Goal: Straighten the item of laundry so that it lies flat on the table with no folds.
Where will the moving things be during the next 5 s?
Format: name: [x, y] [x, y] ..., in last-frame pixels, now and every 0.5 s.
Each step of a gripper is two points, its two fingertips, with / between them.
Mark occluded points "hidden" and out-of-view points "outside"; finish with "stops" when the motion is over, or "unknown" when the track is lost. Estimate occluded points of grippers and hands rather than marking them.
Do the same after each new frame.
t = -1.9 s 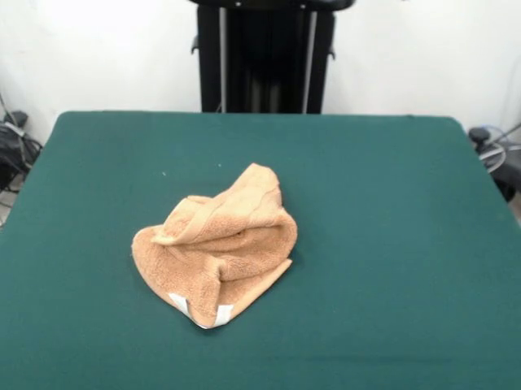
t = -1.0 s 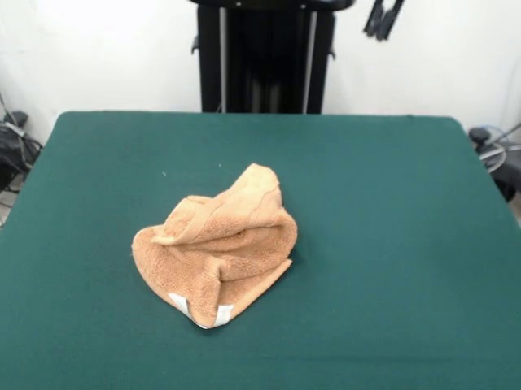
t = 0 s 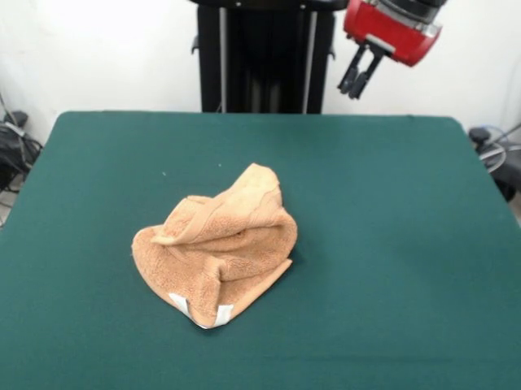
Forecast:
gripper: [350, 96]/[350, 96] [341, 97]/[341, 97] [343, 113]/[343, 113] [337, 132]/[337, 132] [322, 137]/[322, 137] [326, 140]/[326, 140] [302, 145]/[302, 145] [246, 144]/[246, 144] [244, 151]/[244, 151] [253, 157]/[253, 157] [253, 159]/[253, 159]

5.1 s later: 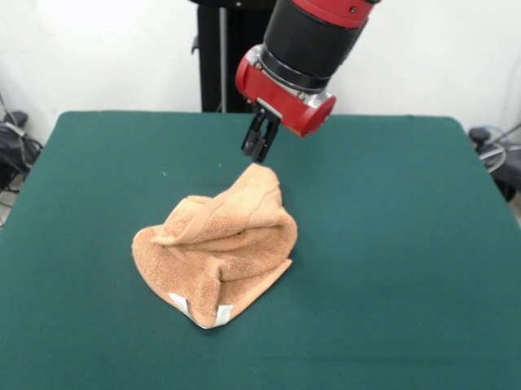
gripper: [253, 159]/[253, 159] [253, 159]/[253, 159] [263, 166]/[244, 152] [267, 169]/[240, 149] [261, 172]/[234, 153] [246, 192]/[218, 171] [237, 215]/[210, 194] [211, 223]/[186, 202] [191, 230]/[167, 209] [202, 232]/[178, 211] [210, 236]/[186, 216]

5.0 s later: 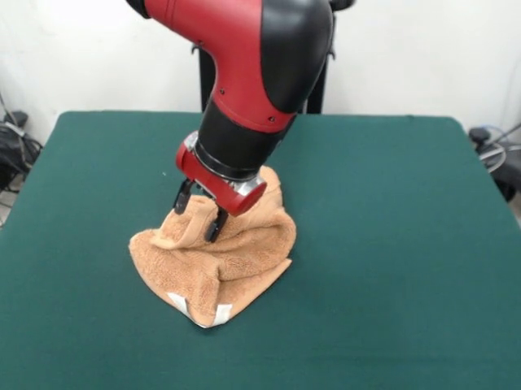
gripper: [208, 237]/[184, 218] [203, 237]/[180, 217] [203, 237]/[180, 217] [203, 238]/[179, 218] [206, 233]/[181, 213] [205, 240]/[180, 219] [198, 243]/[173, 222] [191, 245]/[166, 224] [189, 245]/[165, 224] [190, 252]/[166, 232] [191, 260]/[168, 240]

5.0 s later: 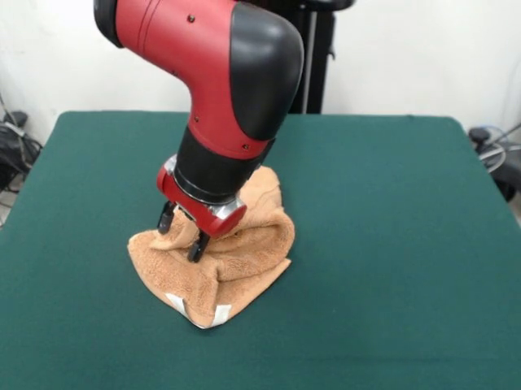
orange towel: [217, 248] [216, 249] [216, 250] [215, 252] [213, 256] [213, 256] [215, 256] [237, 196] [321, 169] [302, 185] [314, 171]
gripper: [191, 260]/[168, 240] [189, 265]/[166, 245] [190, 271]/[167, 252] [188, 275]/[165, 255] [173, 273]/[173, 273] [173, 274]/[173, 274] [191, 252]/[191, 252] [265, 120]/[265, 120] [278, 41]/[278, 41] [281, 29]/[281, 29] [287, 30]/[287, 30]

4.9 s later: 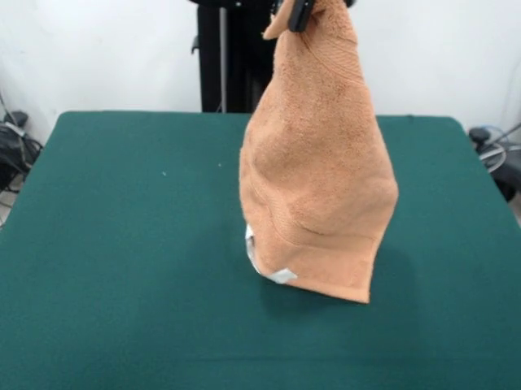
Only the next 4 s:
orange towel: [318, 167] [295, 188] [252, 186] [207, 188] [209, 188] [203, 188] [131, 186] [109, 179] [121, 182]
gripper: [288, 29]/[288, 29] [256, 43]/[256, 43] [180, 40]/[180, 40] [135, 35]/[135, 35] [142, 36]/[142, 36] [123, 38]/[123, 38] [33, 33]/[33, 33] [19, 19]/[19, 19] [60, 37]/[60, 37]

